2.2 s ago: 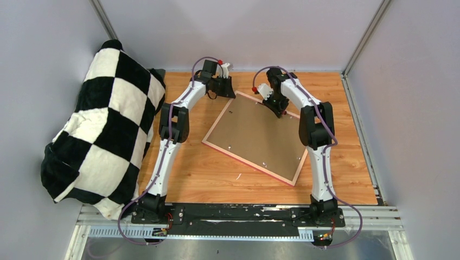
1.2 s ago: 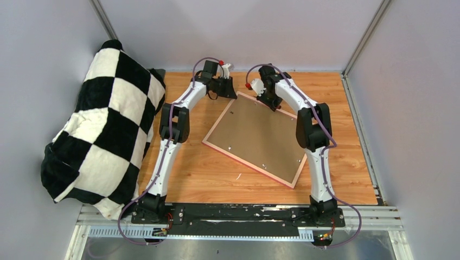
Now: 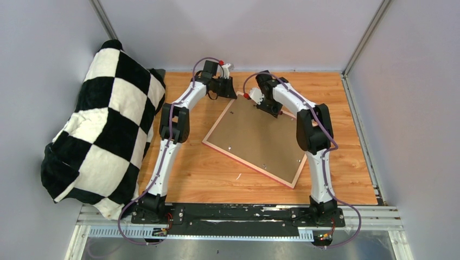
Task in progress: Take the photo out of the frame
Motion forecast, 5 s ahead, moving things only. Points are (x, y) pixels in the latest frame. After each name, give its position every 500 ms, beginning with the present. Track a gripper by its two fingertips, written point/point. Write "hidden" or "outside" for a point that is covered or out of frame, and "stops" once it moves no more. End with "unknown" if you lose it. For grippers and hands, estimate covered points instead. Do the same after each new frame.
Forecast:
red-handled screwdriver: (269, 109) (289, 113) (312, 124) (314, 126) (311, 128) (310, 128) (311, 124) (310, 129) stops
robot's right gripper: (276, 117)/(278, 114) (299, 115)/(302, 112) (317, 133)/(320, 130) (319, 135)/(322, 133) (316, 139)/(319, 136) (313, 141)/(316, 139) (314, 135)/(317, 133) (312, 139)/(315, 137) stops

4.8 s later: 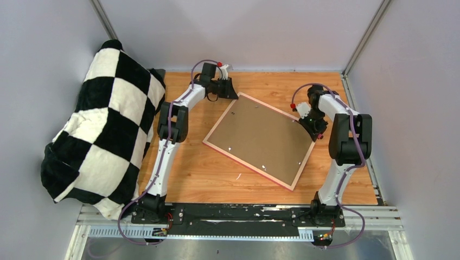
red-handled screwdriver: (309, 129) (308, 128) (302, 127) (305, 124) (305, 127) (304, 129) (312, 121) (311, 122) (311, 124) (318, 127) (318, 127)
robot's left gripper: (236, 98)/(238, 98) (236, 98)/(238, 98) (236, 98)/(238, 98) (236, 98)/(238, 98) (236, 98)/(238, 98) (236, 98)/(238, 98) (236, 98)/(238, 98) (225, 101)/(226, 101) (212, 85)/(227, 82) (256, 89)/(262, 106) (258, 96)/(262, 113)
robot's right gripper: (314, 141)/(317, 138) (313, 140)/(316, 138) (307, 139)/(310, 136) (308, 134)/(311, 131) (312, 138)/(314, 135) (311, 140)/(314, 137) (317, 132)/(320, 129) (313, 135)/(317, 133) (312, 135)/(316, 133) (321, 132)/(326, 130) (322, 132)/(327, 130)

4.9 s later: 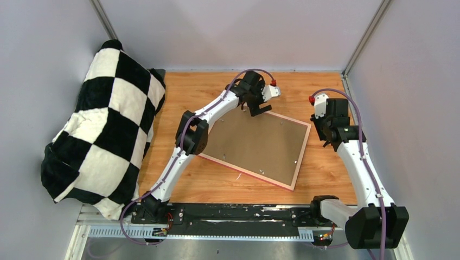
pink picture frame with brown backing: (255, 141) (256, 139) (255, 136) (253, 130) (249, 127) (244, 127) (239, 126) (243, 128) (253, 131) stops
robot's left gripper: (257, 96)/(262, 113) (259, 100)/(262, 108) (250, 98)/(253, 103) (218, 86)/(226, 90) (216, 86)/(226, 91) (209, 95)/(218, 97) (207, 102)/(207, 102) (188, 105)/(188, 105) (199, 121)/(202, 119) (212, 73)/(219, 73) (226, 97)/(234, 100)

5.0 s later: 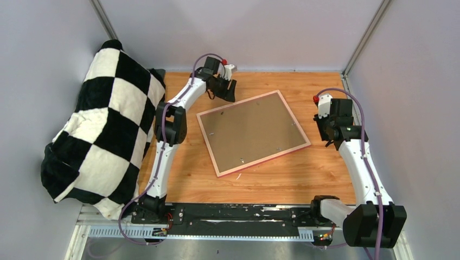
pink picture frame with brown backing: (254, 131) (254, 131) (255, 131) (254, 133) (247, 141) stops
red-handled screwdriver: (322, 127) (322, 127) (322, 127) (320, 126) (309, 124) (289, 133) (284, 140) (278, 148) (276, 150) (276, 147) (276, 144)
robot's left gripper: (227, 97)/(235, 100) (227, 102)/(234, 107) (232, 108)/(232, 108) (223, 118)/(223, 118) (212, 130)/(215, 131) (227, 102)/(233, 107) (255, 129)/(252, 139) (261, 140)/(258, 147) (263, 142)/(263, 142) (262, 147)/(262, 147) (248, 107)/(252, 112)
robot's right gripper: (324, 133)/(328, 131) (324, 133)/(328, 131) (323, 133)/(328, 131) (322, 133)/(327, 132) (310, 137)/(313, 136) (286, 149)/(288, 146) (277, 162)/(278, 158) (276, 163)/(276, 160) (276, 163)/(277, 160) (281, 160)/(282, 157) (282, 153)/(284, 149)

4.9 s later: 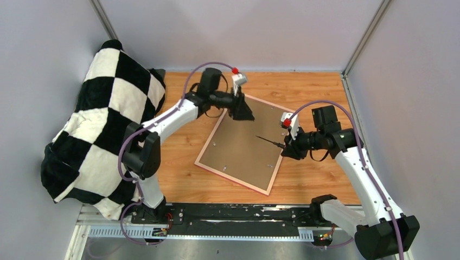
red-handled screwdriver: (276, 144) (278, 141) (280, 139) (281, 115) (281, 108) (286, 107) (286, 109) (286, 111) stops
robot's left gripper: (252, 114)/(255, 119) (229, 97)/(240, 102) (226, 100)/(235, 103) (229, 103)/(231, 104) stops
robot's right gripper: (282, 154)/(283, 150) (284, 150)/(285, 147) (284, 149)/(286, 145) (286, 125)/(289, 122) (285, 114)/(288, 112) (292, 116)/(294, 113) (293, 118)/(295, 116) (292, 119)/(295, 117) stops

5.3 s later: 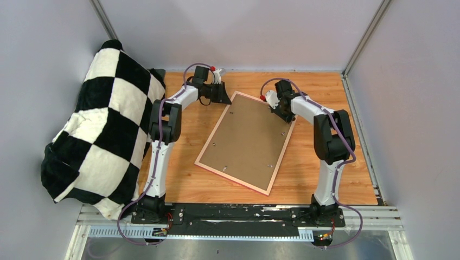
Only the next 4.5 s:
red-handled screwdriver: (282, 113) (282, 113) (283, 114) (283, 116) (283, 117) (299, 113) (327, 128) (316, 111) (261, 94) (177, 137)
robot's left gripper: (230, 103)/(231, 103) (230, 103)/(231, 103) (230, 103)/(231, 103) (230, 103)/(231, 103) (230, 103)/(231, 103) (230, 103)/(231, 103) (230, 103)/(231, 103) (228, 101)/(238, 100) (190, 79)/(202, 76) (144, 110)/(160, 106)
robot's right gripper: (288, 120)/(290, 117) (288, 120)/(290, 117) (288, 121)/(290, 118) (288, 123)/(290, 120) (286, 126)/(288, 123) (308, 117)/(311, 114) (328, 138)/(332, 137) (317, 124)/(321, 124) (256, 99)/(259, 99) (178, 127)/(193, 125)

